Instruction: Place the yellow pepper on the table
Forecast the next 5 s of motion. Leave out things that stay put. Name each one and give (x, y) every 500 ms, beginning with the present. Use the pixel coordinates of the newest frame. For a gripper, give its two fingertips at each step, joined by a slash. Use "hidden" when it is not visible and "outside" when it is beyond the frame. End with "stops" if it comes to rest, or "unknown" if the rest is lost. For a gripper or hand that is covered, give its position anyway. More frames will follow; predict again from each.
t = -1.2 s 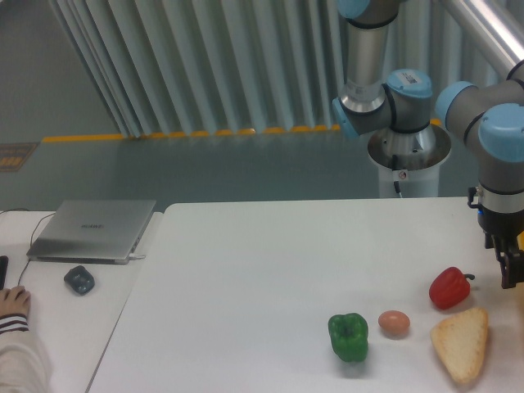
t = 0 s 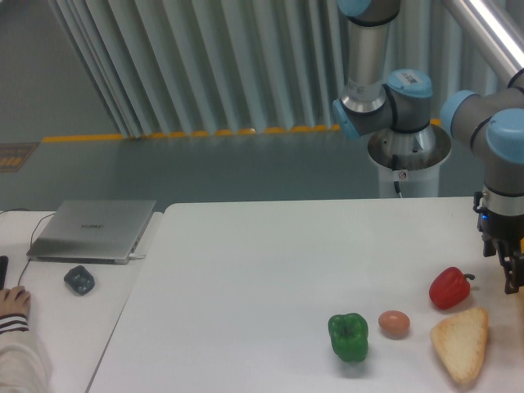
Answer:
gripper: (511, 292)/(491, 257) outside/(507, 262) outside/(511, 285) outside outside outside outside outside outside outside (494, 284)/(475, 270)

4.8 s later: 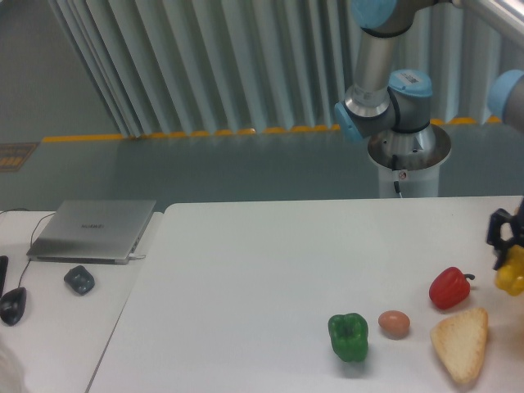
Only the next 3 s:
yellow bell pepper: (513, 272) (457, 264) (437, 258) (399, 263) (366, 280) (353, 284) (351, 286)
gripper: outside/(512, 275) (464, 280)/(448, 266) (434, 274)/(426, 258) (394, 277)/(386, 261) (362, 300)/(350, 285) (357, 303)/(335, 273) (371, 304)/(347, 274)

